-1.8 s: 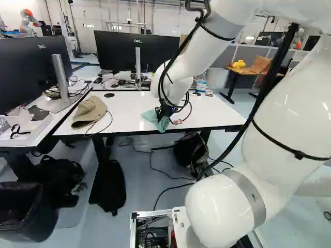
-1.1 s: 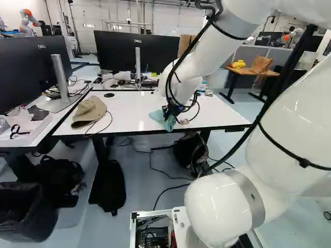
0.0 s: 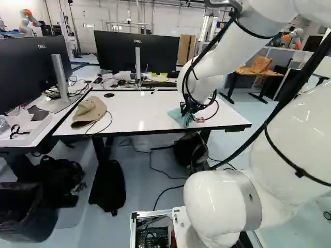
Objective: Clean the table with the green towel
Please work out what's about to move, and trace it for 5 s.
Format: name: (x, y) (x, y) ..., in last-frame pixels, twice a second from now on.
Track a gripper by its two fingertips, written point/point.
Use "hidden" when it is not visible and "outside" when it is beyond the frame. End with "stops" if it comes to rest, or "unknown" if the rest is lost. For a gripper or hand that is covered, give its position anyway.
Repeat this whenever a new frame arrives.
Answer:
green towel: (180, 117) (180, 115) (175, 109) (166, 107) (158, 107) (153, 108) (150, 110) (150, 111) (150, 113) (151, 114) (152, 115)
robot's right gripper: (183, 116)/(186, 117) (183, 115)/(185, 115) (176, 107)/(178, 107) (167, 106)/(170, 106) (159, 105)/(161, 105) (151, 105)/(154, 104) (151, 110)/(153, 110) (151, 111)/(153, 111) (151, 113)/(154, 113) (152, 115)/(155, 115) (153, 118)/(155, 117)

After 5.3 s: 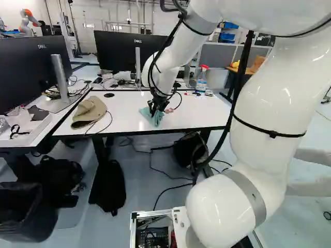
green towel: (152, 116) (157, 116) (162, 114) (161, 111) (158, 110) (152, 111) (146, 114) (146, 116) (153, 117) (160, 116) (165, 114)
robot's right gripper: (153, 118)/(156, 118) (160, 118)/(162, 118) (166, 116)/(169, 116) (166, 112)/(169, 112) (160, 112)/(162, 112) (152, 113)/(155, 113) (145, 115)/(148, 115) (147, 119)/(150, 118) (155, 119)/(158, 119) (163, 119)/(166, 118) (168, 115)/(171, 115)

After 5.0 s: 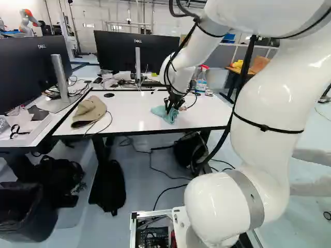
green towel: (165, 114) (162, 111) (156, 111) (150, 111) (145, 114) (149, 115) (151, 114) (158, 109) (166, 108) (170, 108) (174, 108)
robot's right gripper: (168, 115)/(171, 115) (164, 112)/(166, 112) (157, 112)/(159, 112) (149, 113)/(151, 112) (145, 116)/(148, 116) (152, 117)/(154, 117) (153, 114)/(155, 114) (159, 109)/(162, 109) (167, 108)/(170, 108) (175, 108)/(177, 108) (176, 108)/(178, 108)

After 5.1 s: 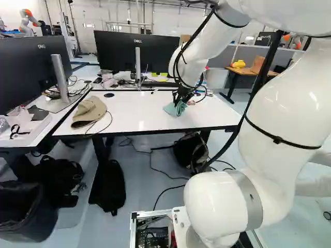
green towel: (175, 108) (177, 111) (179, 113) (180, 116) stops
robot's right gripper: (176, 108)/(178, 108) (177, 105)/(180, 105) (181, 105)/(183, 105) (174, 103)/(191, 104) (173, 102)/(193, 104) (169, 103)/(189, 103) (165, 103)/(186, 104) (165, 104)/(186, 104) (166, 105)/(186, 105) (166, 107)/(187, 107) (167, 109)/(188, 109)

